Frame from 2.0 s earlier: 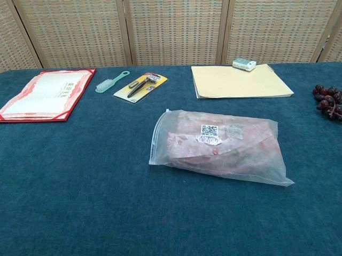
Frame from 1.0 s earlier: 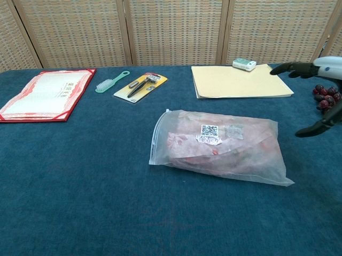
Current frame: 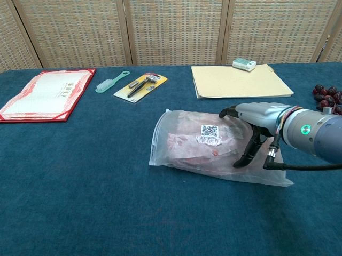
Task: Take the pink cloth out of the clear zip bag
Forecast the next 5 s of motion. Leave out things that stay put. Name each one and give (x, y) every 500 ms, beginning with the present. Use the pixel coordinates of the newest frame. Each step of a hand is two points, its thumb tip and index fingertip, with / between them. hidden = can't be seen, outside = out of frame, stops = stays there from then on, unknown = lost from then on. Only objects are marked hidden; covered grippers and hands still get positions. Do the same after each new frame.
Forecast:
clear zip bag: (219, 147) (220, 149) (205, 137) (159, 106) (146, 108) (138, 109) (129, 106) (128, 107) (132, 111) (143, 122) (144, 117)
pink patterned cloth: (222, 145) (223, 149) (209, 135) (162, 106) (149, 109) (142, 109) (133, 106) (132, 108) (135, 111) (145, 122) (146, 118)
left robot hand: outside outside outside outside (73, 95)/(87, 69) (76, 101)/(96, 71) (89, 103)/(111, 82) (99, 103)/(116, 88) (106, 103)/(117, 92) (113, 110)/(125, 101) (115, 103)/(127, 92)
right robot hand: (234, 166)/(220, 116) (239, 171)/(227, 133) (216, 153)/(211, 119) (175, 124)/(166, 91) (163, 126)/(154, 92) (156, 127)/(147, 92) (146, 125)/(139, 89) (145, 126)/(138, 91) (156, 127)/(146, 90) (203, 130)/(176, 80) (242, 137)/(196, 94)

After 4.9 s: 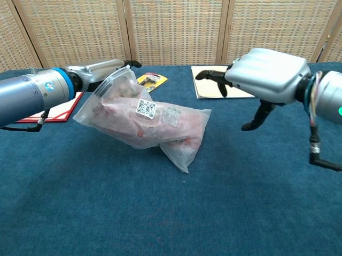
clear zip bag: (144, 118) (144, 116) (144, 116) (144, 117) (143, 118) (142, 119) (141, 119) (142, 118) (152, 111) (203, 110) (238, 112)
pink patterned cloth: (146, 118) (146, 116) (146, 117) (146, 118) (144, 118) (143, 119) (143, 119) (143, 119) (136, 106) (90, 94) (57, 94)
left robot hand: (115, 103)/(127, 93) (114, 100)/(128, 89) (114, 100)/(128, 89) (115, 101)/(128, 90) (113, 101)/(126, 90) (111, 102)/(124, 91) (111, 102)/(123, 91) (111, 102)/(123, 92) (103, 93)/(114, 74) (57, 69)/(70, 46) (22, 62)/(36, 39)
right robot hand: (242, 129)/(196, 78) (244, 167)/(196, 154) (220, 168)/(172, 159) (209, 163)/(164, 153) (186, 158)/(156, 151) (179, 156)/(162, 151) (175, 156)/(163, 151) (175, 156)/(163, 151) (196, 149)/(181, 144) (256, 128)/(240, 123) (295, 114)/(278, 108)

